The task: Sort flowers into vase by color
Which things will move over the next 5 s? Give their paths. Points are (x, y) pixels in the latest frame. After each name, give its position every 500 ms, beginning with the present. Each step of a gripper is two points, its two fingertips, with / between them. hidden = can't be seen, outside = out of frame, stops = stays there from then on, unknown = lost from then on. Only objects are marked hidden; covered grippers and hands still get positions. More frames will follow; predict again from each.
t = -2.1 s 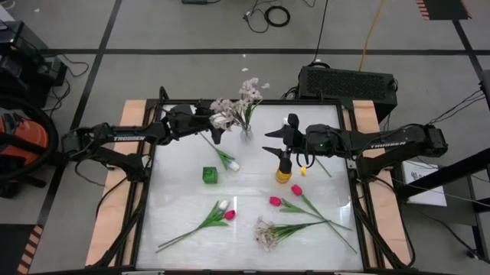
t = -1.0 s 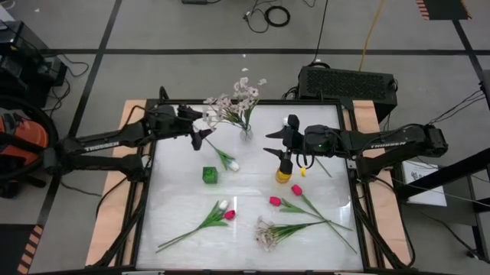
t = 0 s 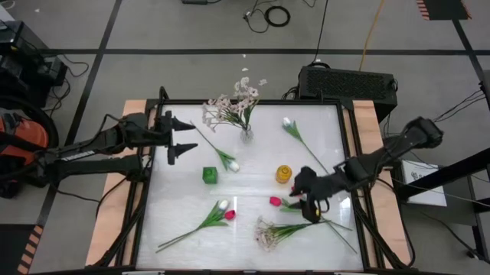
pale pink blossom bunch: (279, 231) (279, 231) (279, 231) (273, 224) (270, 206) (269, 174) (268, 141) (266, 140) (265, 142) (264, 144) (264, 139)
robot's left gripper: (196, 128)/(197, 145) (196, 137)/(196, 155) (196, 140)/(196, 157) (196, 139)/(196, 156) (196, 138)/(197, 155) (203, 132)/(203, 150) (226, 145)/(224, 167) (245, 148)/(245, 168) (247, 151)/(247, 162) (244, 151)/(244, 152) (235, 149)/(235, 149)
robot's right gripper: (290, 209)/(290, 198) (300, 235)/(301, 225) (301, 232)/(302, 221) (298, 230)/(298, 229) (286, 207)/(286, 206) (271, 167)/(271, 166) (252, 148)/(252, 147) (247, 147)/(247, 146) (247, 147)/(247, 146) (244, 150)/(244, 146) (246, 150)/(247, 140)

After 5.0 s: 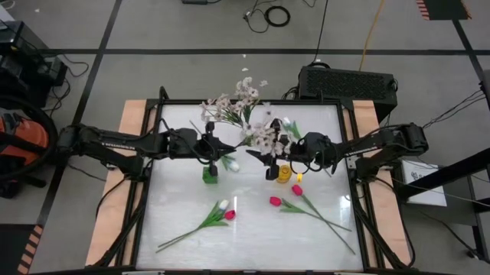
pale pink blossom bunch: (264, 139) (263, 141) (265, 141) (268, 137) (271, 124) (268, 109) (266, 109) (264, 109) (256, 115) (254, 121) (256, 122)
robot's left gripper: (235, 149)/(235, 149) (236, 152)/(236, 153) (236, 152)/(236, 153) (234, 148)/(234, 155) (212, 143)/(213, 157) (204, 145)/(205, 159) (204, 145)/(205, 159) (204, 145)/(205, 159) (205, 145)/(206, 159) (204, 145)/(205, 159) (203, 140)/(205, 154)
robot's right gripper: (246, 150)/(247, 140) (246, 149)/(247, 139) (245, 146)/(245, 142) (245, 142)/(245, 142) (257, 122)/(257, 122) (254, 115)/(254, 115) (253, 115)/(253, 115) (253, 117)/(253, 117) (252, 126)/(257, 120) (261, 135)/(269, 123) (290, 139)/(299, 128)

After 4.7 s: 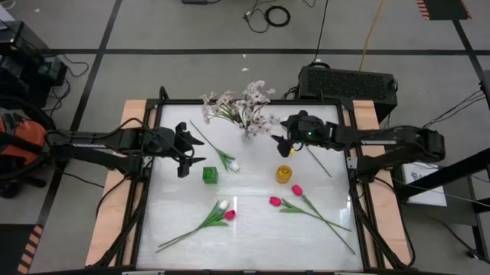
robot's right gripper: (271, 135)/(279, 124) (294, 142)/(303, 132) (296, 140)/(307, 131) (293, 148)/(303, 139) (294, 150)/(303, 140) (297, 151)/(306, 141) (296, 149)/(306, 139) (298, 153)/(307, 142) (299, 150)/(308, 140) (301, 154)/(310, 144) (300, 158)/(309, 148)

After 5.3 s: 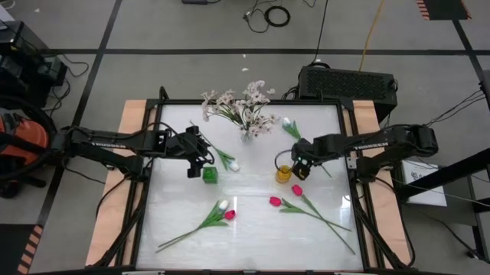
robot's right gripper: (300, 167)/(309, 157) (308, 180)/(317, 169) (310, 188)/(320, 178) (311, 181)/(322, 171) (315, 170)/(326, 160) (304, 152)/(314, 145) (304, 154)/(309, 150) (307, 152)/(308, 152) (305, 151)/(305, 151) (302, 147)/(302, 147) (302, 137)/(302, 137)

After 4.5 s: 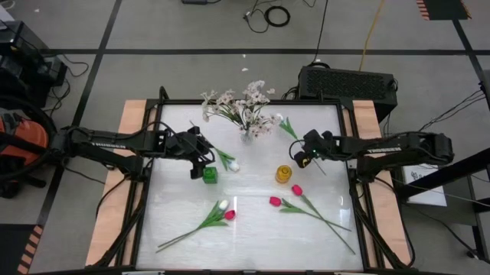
white tulip: (294, 136) (301, 131) (307, 126) (315, 125) (312, 131) (307, 138) (293, 152) (289, 153) (290, 153) (295, 154) (299, 154)
robot's left gripper: (213, 147)/(214, 161) (213, 151)/(214, 165) (221, 161)/(218, 177) (247, 170)/(244, 189) (269, 172)/(268, 190) (278, 163)/(280, 180) (282, 165)/(283, 181) (282, 175)/(282, 176) stops
robot's right gripper: (302, 147)/(302, 147) (302, 137)/(302, 137) (301, 138)/(301, 138) (306, 145)/(306, 145) (301, 149)/(301, 149) (296, 157)/(296, 157) (285, 166)/(285, 166) (282, 166)/(282, 166) (284, 168)/(284, 161) (291, 169)/(291, 160) (289, 164)/(289, 163)

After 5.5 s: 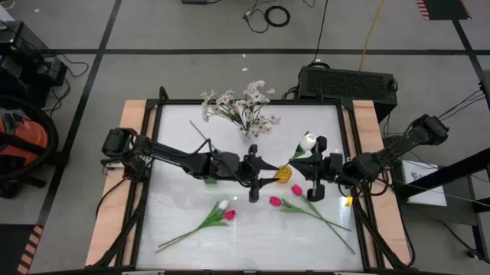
white tulip: (299, 152) (301, 153) (294, 145) (288, 143) (281, 144) (273, 152) stops
robot's left gripper: (278, 169)/(279, 179) (258, 171)/(257, 189) (232, 175)/(229, 193) (231, 173)/(229, 191) (230, 173)/(227, 191) (224, 165)/(223, 182) (200, 148)/(202, 163) (189, 130)/(192, 141) (193, 133)/(194, 143) (197, 133)/(196, 143) (202, 133)/(200, 143)
robot's right gripper: (290, 161)/(290, 161) (294, 164)/(294, 164) (293, 156)/(293, 156) (286, 151)/(286, 151) (283, 153)/(283, 153) (281, 157)/(282, 154) (285, 158)/(288, 152) (293, 161)/(295, 155) stops

